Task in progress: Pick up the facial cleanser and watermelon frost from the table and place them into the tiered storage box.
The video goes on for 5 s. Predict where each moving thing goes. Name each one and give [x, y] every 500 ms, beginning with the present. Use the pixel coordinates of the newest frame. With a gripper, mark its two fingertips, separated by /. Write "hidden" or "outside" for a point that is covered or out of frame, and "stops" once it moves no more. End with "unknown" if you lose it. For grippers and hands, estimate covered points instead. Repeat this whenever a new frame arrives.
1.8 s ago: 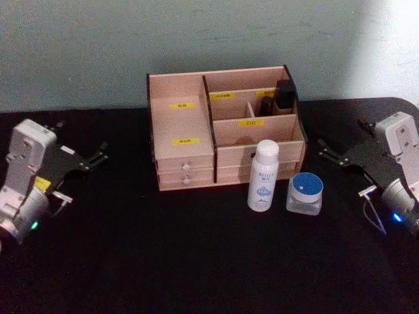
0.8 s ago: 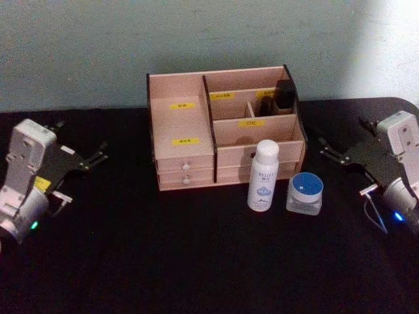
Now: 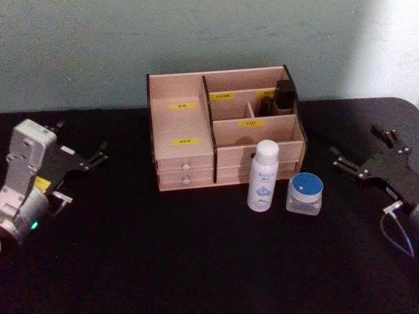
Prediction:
robot's right gripper: [334, 149]/[375, 126] [301, 171]/[337, 145] [279, 181]/[312, 154] [265, 188]/[295, 161] [256, 187]/[286, 161] [253, 182]/[283, 157] [249, 180]/[279, 155] [247, 181]/[276, 157] [247, 181]/[276, 158] [248, 180]/[274, 159] [252, 176]/[269, 162]

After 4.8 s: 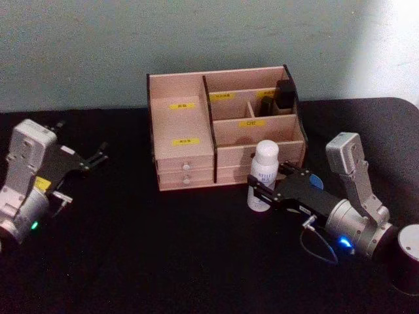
white spray bottle: [263, 175] [263, 175] [264, 167] [268, 143] [270, 103] [259, 83] [245, 80] [241, 77] [240, 80] [237, 86] [236, 92]
robot's right gripper: [251, 177]/[270, 161] [252, 176]/[269, 162] [252, 172]/[270, 157] [256, 142]/[274, 128] [258, 101]/[278, 89] [246, 81]/[266, 70] [233, 79]/[253, 67] [230, 76]/[249, 65] [229, 78]/[248, 68] [226, 85]/[244, 75] [226, 92]/[244, 82]

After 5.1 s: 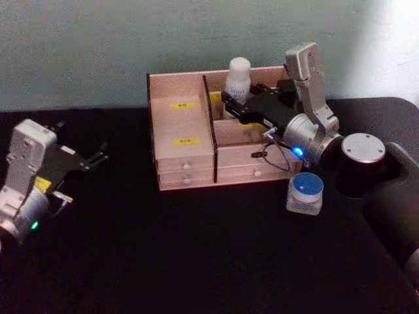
robot's right gripper: [226, 93]/[244, 83] [227, 96]/[245, 86] [227, 96]/[245, 86] [222, 99]/[250, 83] [221, 98]/[252, 82] [232, 95]/[264, 75] [267, 123]/[300, 100] [296, 167]/[327, 144] [299, 188]/[330, 167] [299, 191]/[330, 172] [296, 193]/[326, 175]

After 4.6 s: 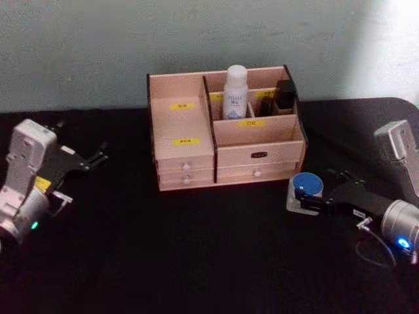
clear jar with blue lid: [305, 194] [305, 194] [305, 194] [305, 194] [305, 194] [305, 193] [306, 192] [302, 188] [280, 174] [246, 155] [220, 140]
robot's right gripper: [298, 191]/[329, 172] [296, 193]/[326, 176] [294, 194]/[324, 177] [294, 193]/[324, 177] [295, 193]/[325, 177] [297, 191]/[321, 178] [298, 191]/[320, 178] [295, 192]/[317, 178] [276, 173]/[296, 156] [234, 154]/[253, 134] [210, 140]/[229, 120]

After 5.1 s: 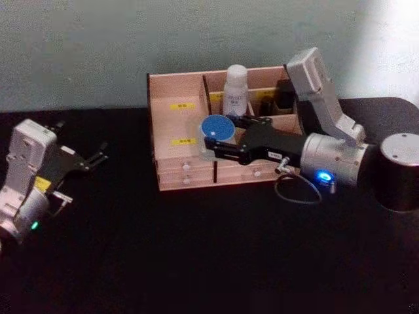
clear jar with blue lid: [216, 138] [199, 129] [191, 127] [184, 126] stops
robot's right gripper: [208, 138]/[226, 119] [191, 129]/[209, 111] [184, 125]/[202, 108] [174, 124]/[193, 107] [173, 124]/[192, 109] [174, 124]/[193, 109] [174, 123]/[193, 109] [173, 124]/[194, 108] [171, 126]/[197, 106] [180, 116]/[208, 93] [243, 139]/[271, 116]

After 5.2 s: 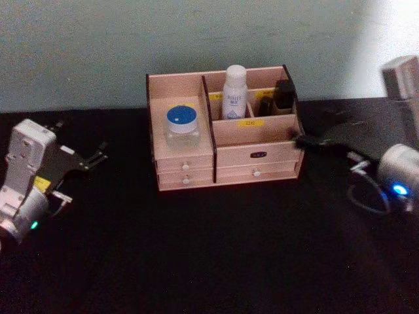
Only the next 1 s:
robot's right gripper: [296, 129]/[331, 111] [350, 133]/[391, 125] [348, 137]/[389, 130]

